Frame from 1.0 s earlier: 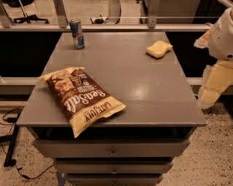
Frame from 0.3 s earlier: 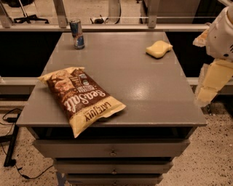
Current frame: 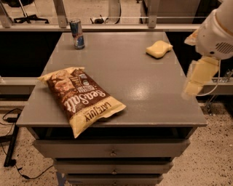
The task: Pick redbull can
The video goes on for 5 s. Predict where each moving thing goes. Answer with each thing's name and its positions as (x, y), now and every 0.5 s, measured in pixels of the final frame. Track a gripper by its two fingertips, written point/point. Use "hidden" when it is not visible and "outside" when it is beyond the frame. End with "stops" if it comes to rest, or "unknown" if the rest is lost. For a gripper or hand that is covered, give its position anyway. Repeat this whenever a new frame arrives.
robot gripper: (186, 96)/(185, 41) (162, 85)/(167, 42) (141, 76)/(150, 41) (130, 69)/(141, 36) (117, 63)/(131, 32) (105, 57)/(120, 27) (89, 52)/(107, 25) (75, 49)/(96, 24) (71, 47)/(93, 22) (67, 43)/(89, 21) (65, 41)/(86, 23)

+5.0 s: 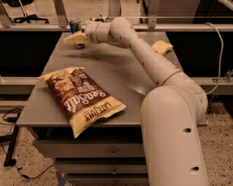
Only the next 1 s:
blue and silver Red Bull can: (77, 34) (77, 33) (80, 29)
robot gripper: (65, 41)/(86, 23) (70, 34)/(80, 26) (73, 30)/(83, 22)

